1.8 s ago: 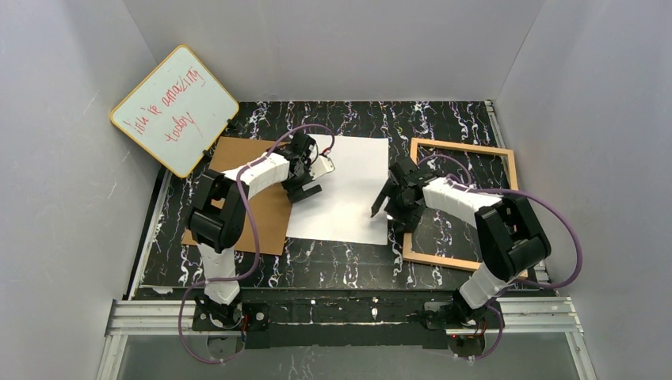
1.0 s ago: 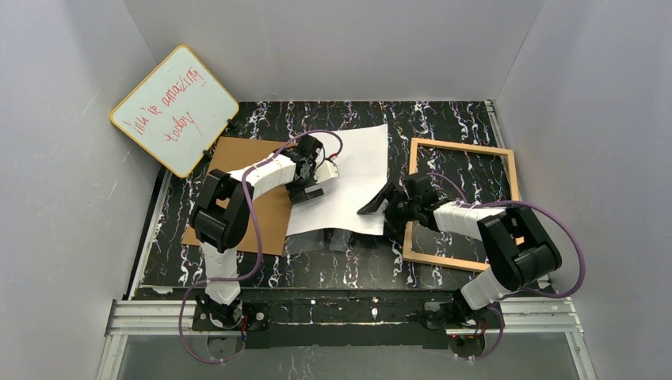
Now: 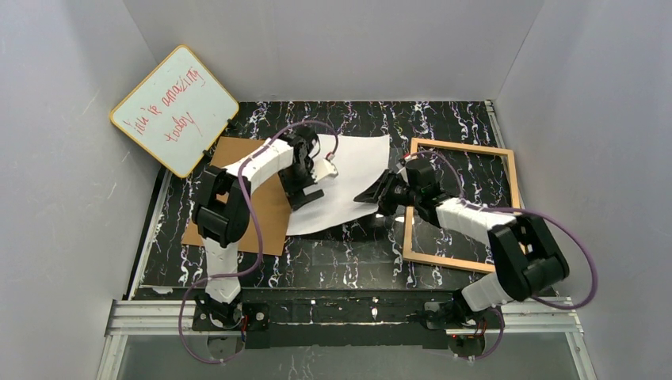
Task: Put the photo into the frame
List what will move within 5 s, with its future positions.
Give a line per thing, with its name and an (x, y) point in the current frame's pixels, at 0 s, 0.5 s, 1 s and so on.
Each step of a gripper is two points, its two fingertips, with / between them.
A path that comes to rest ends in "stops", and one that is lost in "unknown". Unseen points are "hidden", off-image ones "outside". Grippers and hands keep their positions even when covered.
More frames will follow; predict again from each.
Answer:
white photo sheet: (338, 183) (303, 184) (268, 186) (251, 198) (238, 208) stops
robot's left gripper: (285, 186)/(295, 210) (263, 103)/(286, 128) (167, 74)/(209, 81) (196, 92)/(233, 104) (227, 131)/(256, 148) (274, 159)/(295, 180) (297, 187)/(314, 208) (306, 184)/(322, 206) (304, 176)/(319, 199) (298, 169)/(314, 191) (279, 167)/(297, 188)
robot's right gripper: (356, 199)/(360, 205) (336, 181)/(336, 181) (283, 196)/(283, 196) (284, 218)/(284, 218) (272, 218)/(296, 219) (336, 188)/(361, 196) (366, 193)/(391, 201) (373, 192)/(399, 199) (381, 179)/(407, 185) (381, 179)/(406, 185) (366, 176)/(389, 185)

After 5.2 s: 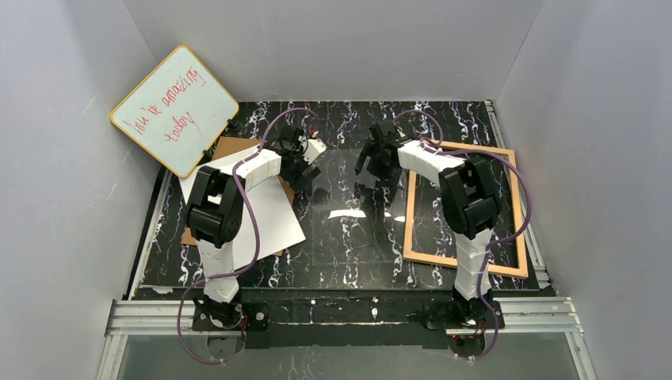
clear plastic pane: (356, 205) (356, 205) (356, 205) (356, 205) (356, 208) (356, 209) (351, 211) (342, 214) (350, 224) (362, 235) (362, 235)
robot's left gripper: (279, 166)/(298, 187) (290, 180)/(307, 201) (291, 181)/(308, 202) (289, 181)/(306, 201) (282, 180)/(301, 199) (282, 180)/(300, 200) (282, 181)/(299, 201) (283, 181)/(299, 202) (285, 184)/(302, 202) (295, 187)/(311, 206) (293, 185)/(308, 205)
robot's right gripper: (359, 174)/(382, 185) (377, 157)/(401, 167) (385, 156)/(408, 163) (384, 160)/(407, 167) (371, 161)/(392, 173) (374, 170)/(395, 182) (368, 180)/(388, 194) (360, 194)/(373, 211) (359, 197)/(367, 216) (358, 186)/(365, 205) (375, 209)/(393, 224)

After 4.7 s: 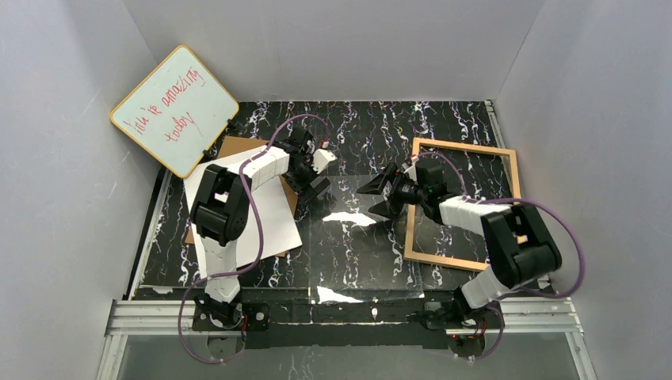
clear plastic pane: (362, 235) (362, 235) (362, 235) (362, 235) (357, 233) (354, 224) (352, 184) (351, 168) (349, 161) (346, 153) (340, 144)
robot's left gripper: (295, 186)/(311, 205) (293, 185)/(308, 205) (294, 186)/(309, 206) (295, 186)/(309, 206) (295, 188)/(309, 207) (298, 186)/(312, 206) (304, 150)/(313, 187) (309, 171)/(313, 208) (314, 164)/(319, 188) (312, 163)/(313, 165) (298, 150)/(299, 151)
robot's right gripper: (358, 190)/(369, 208) (392, 236)/(414, 253) (405, 260)/(431, 276) (393, 262)/(414, 278) (385, 254)/(396, 263) (383, 233)/(383, 233) (376, 177)/(376, 177) (366, 149)/(366, 149) (363, 145)/(363, 145) (361, 143)/(364, 152) (406, 148)/(422, 168)

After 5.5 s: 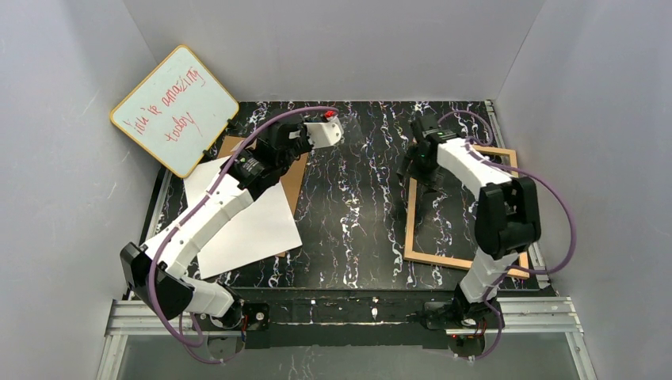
white photo sheet: (239, 210) (239, 210) (239, 210) (239, 210) (239, 210) (239, 210) (232, 211) (226, 211) stops
clear plastic pane: (326, 134) (318, 134) (297, 123) (276, 112) (271, 110) (277, 110) (283, 110) (286, 113) (292, 121) (324, 153) (346, 188)
wooden picture frame: (465, 206) (465, 206) (440, 203) (376, 182) (325, 169) (337, 169) (355, 187) (355, 202) stops
robot's left gripper: (287, 126)/(288, 128) (277, 128)/(278, 130) (236, 108)/(238, 109) (221, 104)/(222, 105) (212, 102)/(214, 103) (218, 104)/(220, 105) (222, 104)/(223, 105) (224, 104)/(226, 106) (243, 113)/(245, 114) (293, 155)/(294, 157) (309, 229)/(310, 231)
robot's right gripper: (404, 181)/(425, 191) (407, 193)/(425, 198) (401, 194)/(402, 194) (327, 156)/(330, 157) (299, 130)/(301, 134) (346, 132)/(346, 136) (383, 134)/(392, 144) (394, 183)/(403, 192) (382, 182)/(402, 195) (386, 163)/(398, 184) (387, 193)/(395, 217)

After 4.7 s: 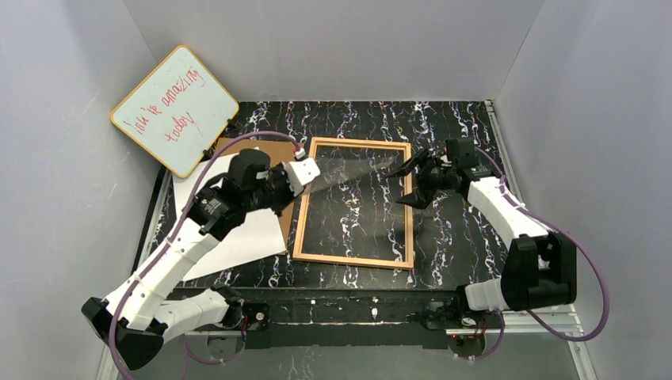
clear plastic pane: (346, 174) (345, 196) (344, 203) (343, 212) (349, 207) (354, 183) (356, 175) (362, 175) (357, 166) (342, 140) (357, 196)
robot's left gripper: (301, 192)/(302, 194) (313, 241)/(314, 242) (315, 244)/(316, 246) (313, 237)/(318, 260) (310, 219)/(320, 252) (277, 154)/(303, 169) (267, 176)/(288, 179) (279, 185)/(287, 186) (295, 197)/(304, 198) (276, 180)/(285, 179) (268, 177)/(276, 177)
robot's right gripper: (386, 176)/(396, 199) (383, 203)/(392, 227) (372, 215)/(381, 237) (370, 223)/(370, 223) (380, 197)/(380, 197) (379, 178)/(379, 178) (370, 152)/(370, 152) (395, 170)/(395, 170) (392, 159)/(392, 159) (375, 125)/(375, 125) (382, 183)/(382, 183)

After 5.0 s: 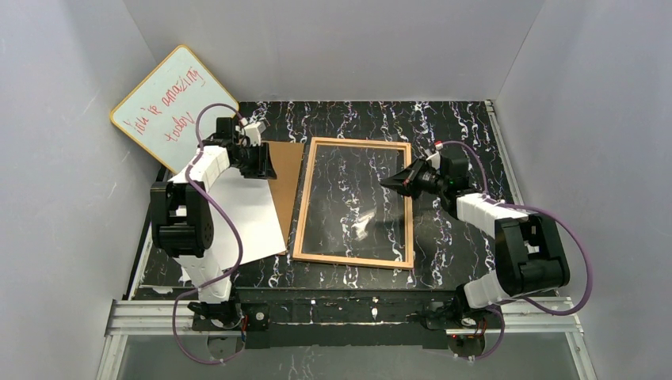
robot's left gripper: (268, 177)/(276, 176) (283, 184)/(291, 185) (292, 195)/(298, 196) (293, 195)/(299, 196) (296, 196)/(300, 197) stops
robot's right gripper: (382, 182)/(382, 182) (387, 186)/(387, 186) (387, 192)/(387, 192) (389, 189)/(389, 189) stops

